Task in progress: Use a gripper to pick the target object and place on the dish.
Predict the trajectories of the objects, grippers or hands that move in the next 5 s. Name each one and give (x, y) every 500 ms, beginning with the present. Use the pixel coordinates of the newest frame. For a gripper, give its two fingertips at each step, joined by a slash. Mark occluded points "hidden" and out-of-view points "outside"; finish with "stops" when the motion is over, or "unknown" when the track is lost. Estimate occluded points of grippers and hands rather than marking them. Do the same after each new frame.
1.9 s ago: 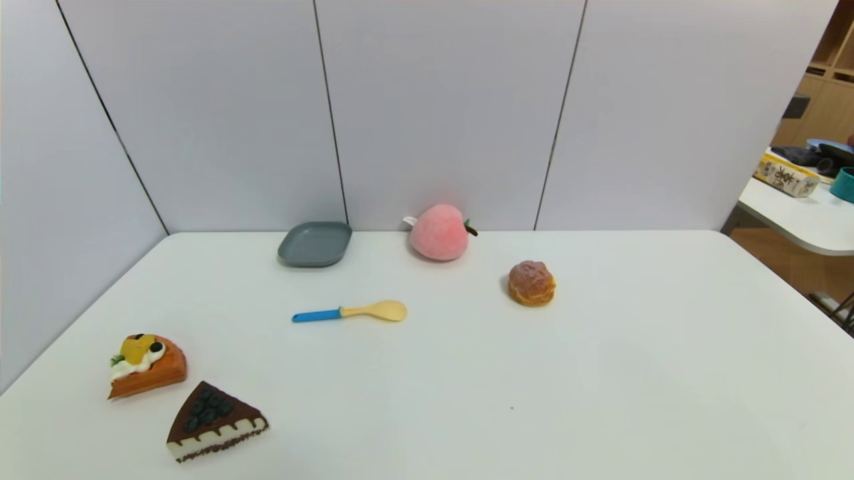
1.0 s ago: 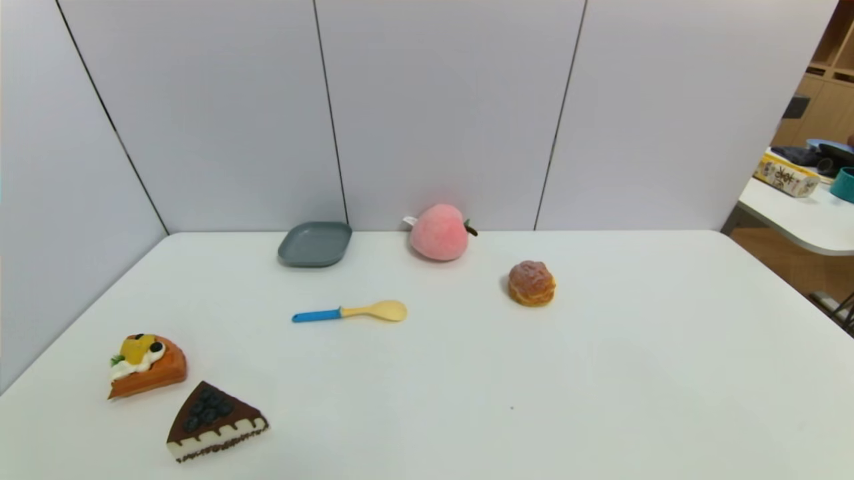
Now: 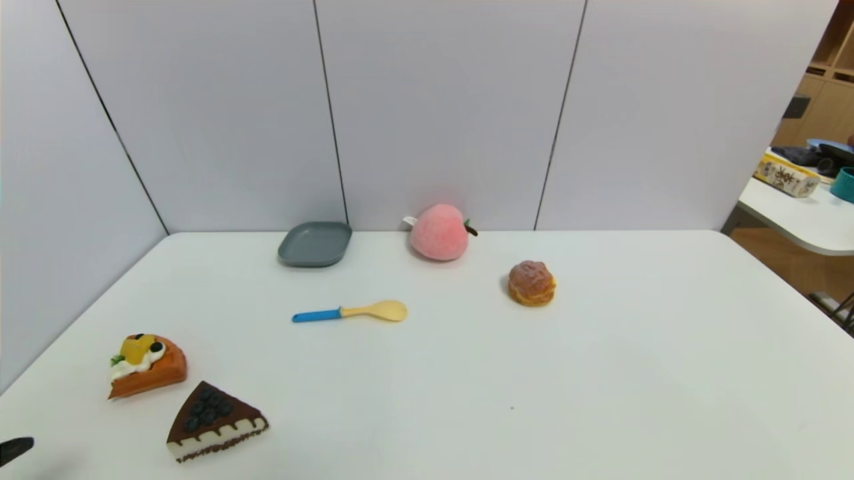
robot's left gripper: (21, 444)/outside (165, 345)/(204, 427) (306, 278)/(334, 339) (393, 261)/(418, 315) (455, 249)/(482, 300) (497, 241)/(525, 290) (513, 251)/(541, 297) (519, 256)/(546, 300) (521, 256)/(550, 299) (520, 263)/(549, 305) (527, 272)/(541, 293)

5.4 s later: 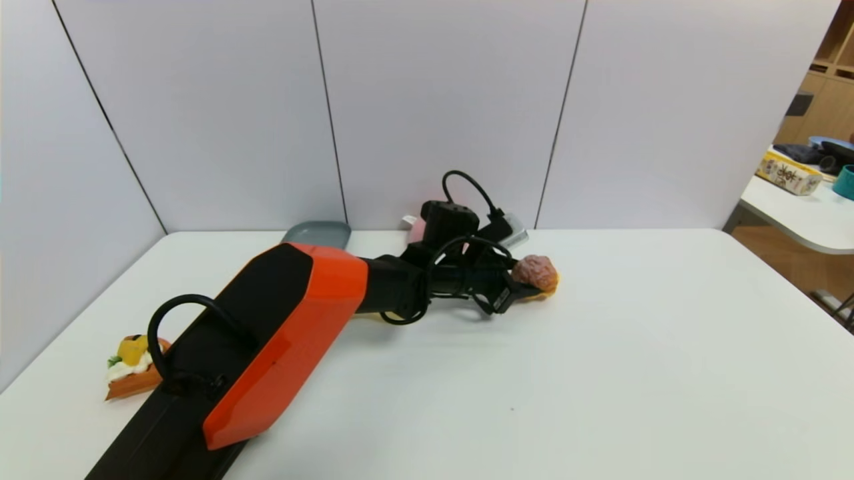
cream puff pastry: (535, 277) (475, 250) (375, 221) (324, 224) (316, 235) (316, 241) stops
robot's left gripper: (527, 266)/(540, 286) (484, 243)/(498, 262) (361, 211)/(374, 227) (311, 213)/(325, 227) (309, 230)/(325, 244) (307, 228)/(330, 250) (303, 220)/(329, 244) (269, 209)/(301, 239) (159, 261)/(210, 307) outside/(81, 422) outside

